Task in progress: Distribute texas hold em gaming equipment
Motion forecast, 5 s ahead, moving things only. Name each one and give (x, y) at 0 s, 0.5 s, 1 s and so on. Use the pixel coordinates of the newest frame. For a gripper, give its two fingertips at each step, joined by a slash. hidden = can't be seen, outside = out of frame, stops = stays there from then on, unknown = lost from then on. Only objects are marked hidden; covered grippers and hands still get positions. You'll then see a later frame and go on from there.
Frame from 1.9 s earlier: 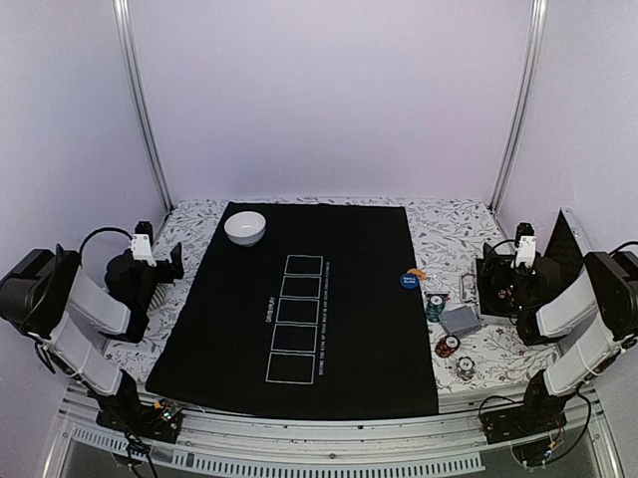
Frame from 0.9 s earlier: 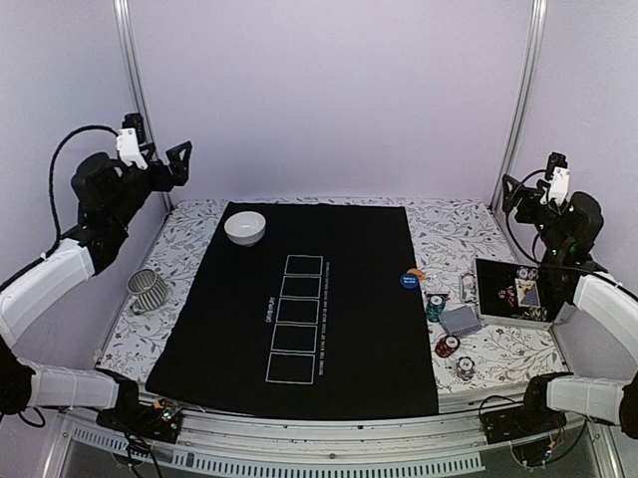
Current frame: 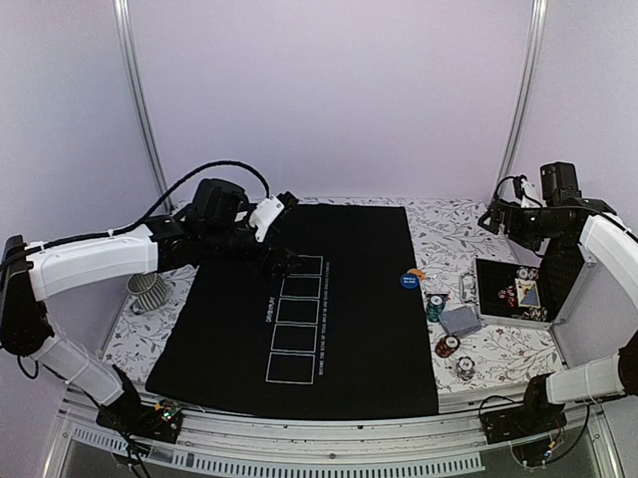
clear dealer button: (434, 278) (434, 278) (434, 278) (434, 278) (434, 278) (432, 255) (361, 281) (334, 363) (340, 351) (348, 332) (356, 313)
left gripper: (302, 262)/(279, 242) (295, 273)/(279, 249) (294, 271)/(278, 248) (293, 271)/(277, 247) (293, 271)/(277, 247) (293, 271)/(277, 247) (282, 253)/(260, 238) (256, 225)/(229, 220) (253, 222)/(226, 218) stops
right gripper: (478, 222)/(497, 209) (453, 236)/(470, 222) (429, 264)/(452, 257) (420, 281)/(445, 277) (423, 283)/(443, 278) (421, 260)/(442, 254) (353, 283)/(370, 279) (325, 366)/(343, 359) (329, 350)/(349, 342) (335, 328)/(356, 319) (341, 305)/(363, 295)

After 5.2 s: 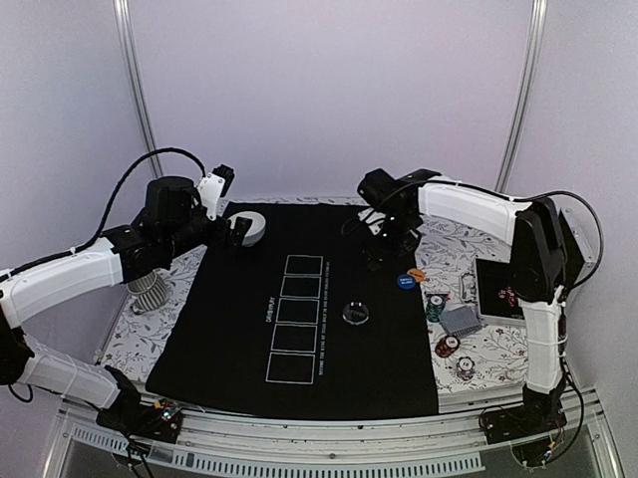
right gripper: (371, 268)/(397, 265) (398, 275)/(418, 270) (402, 281)/(422, 274) (400, 283)/(418, 277) (397, 280)/(414, 275) (393, 274)/(411, 268) (396, 279)/(414, 273) (398, 286)/(414, 280) stops

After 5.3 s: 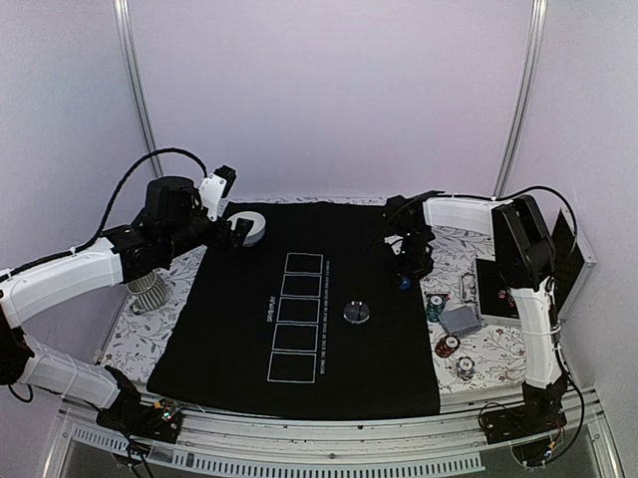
blue small blind button: (402, 282) (402, 282) (403, 279) (405, 276) (407, 274) (407, 258) (328, 274) (286, 274) (286, 265) (293, 239) (310, 213)
left gripper: (252, 220)/(224, 216) (252, 220)/(224, 216) (252, 220)/(224, 216) (252, 220)/(224, 216) (252, 220)/(224, 216) (256, 223)/(228, 219) (268, 266)/(264, 241) (273, 281)/(279, 259) (278, 271)/(280, 261) (288, 241)/(287, 237) (310, 214)/(307, 210)
right gripper: (397, 285)/(412, 279) (396, 282)/(413, 277) (395, 279)/(412, 275) (400, 280)/(410, 278) (404, 277)/(411, 275) (404, 261)/(410, 258) (332, 278)/(333, 273) (295, 278)/(294, 272) (295, 283)/(285, 249) (344, 253)/(340, 218) (407, 211)/(417, 200)

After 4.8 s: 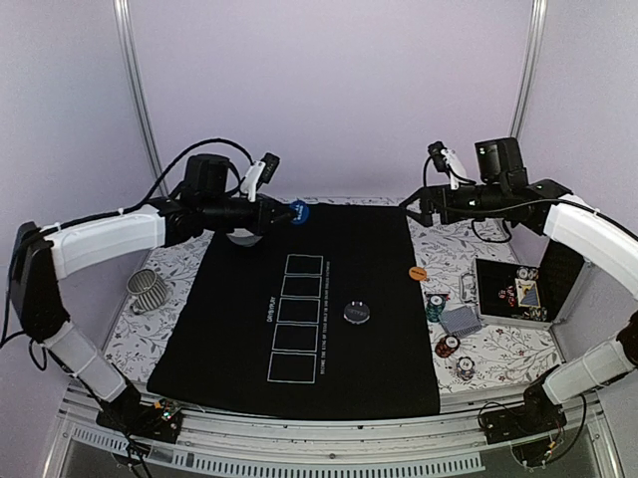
blue small blind button: (298, 212) (325, 213) (314, 237) (315, 243) stops
orange big blind button: (418, 274) (418, 274) (418, 274) (418, 274) (418, 274) (418, 274) (418, 274) (420, 273) (418, 273) (410, 269) (372, 245)
left gripper: (297, 214)/(295, 210) (325, 214)/(323, 210) (314, 238)/(313, 234) (312, 233)/(311, 218) (308, 183)/(300, 172) (272, 205)/(258, 197) (269, 206)/(256, 199) (269, 207)/(256, 200) (269, 210)/(257, 201) (272, 212)/(261, 202) (285, 214)/(274, 204)
right gripper: (402, 207)/(412, 197) (413, 215)/(424, 204) (413, 219)/(424, 207) (414, 217)/(424, 206) (410, 248)/(419, 230) (411, 269)/(433, 265) (414, 274)/(431, 271) (414, 275)/(428, 271) (413, 275)/(425, 271) (407, 270)/(414, 267) (373, 249)/(375, 243)

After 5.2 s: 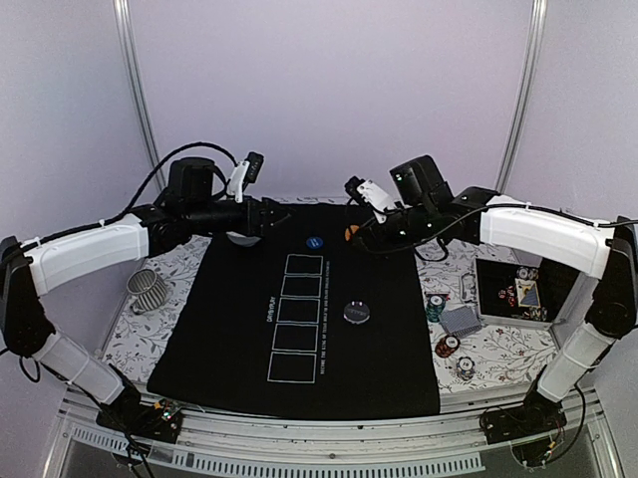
orange big blind button: (353, 234) (325, 243) (297, 252) (269, 262) (257, 288) (246, 315) stops
left gripper: (291, 215)/(280, 204) (283, 231)/(276, 222) (276, 246)/(272, 239) (268, 261)/(267, 256) (257, 278)/(253, 267) (245, 294)/(238, 277) (234, 229)/(222, 216) (248, 215)/(233, 207) (246, 222)/(225, 215) stops
right gripper: (356, 239)/(356, 232) (351, 246)/(349, 236) (345, 253)/(341, 240) (340, 261)/(334, 244) (348, 257)/(340, 241) (357, 253)/(346, 237) (410, 237)/(403, 213) (420, 268)/(418, 246) (423, 292)/(439, 283) (427, 306)/(445, 300) (427, 307)/(445, 302)

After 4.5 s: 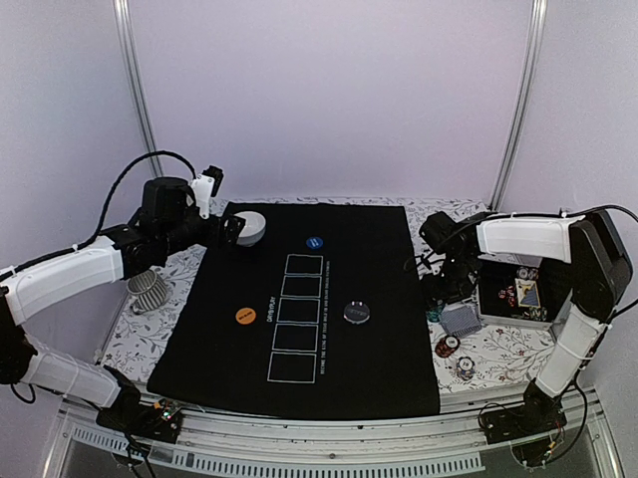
green poker chip stack: (436, 303) (436, 302) (431, 285) (376, 326) (388, 324) stops
right gripper: (428, 307)/(446, 301) (427, 306)/(445, 301) (423, 288)/(440, 283) (369, 330)/(385, 324) (381, 327)/(397, 322) (379, 326)/(399, 320) (371, 313)/(398, 303) (409, 290)/(434, 281) (424, 296)/(446, 289) (426, 312)/(444, 305) (427, 309)/(444, 304)

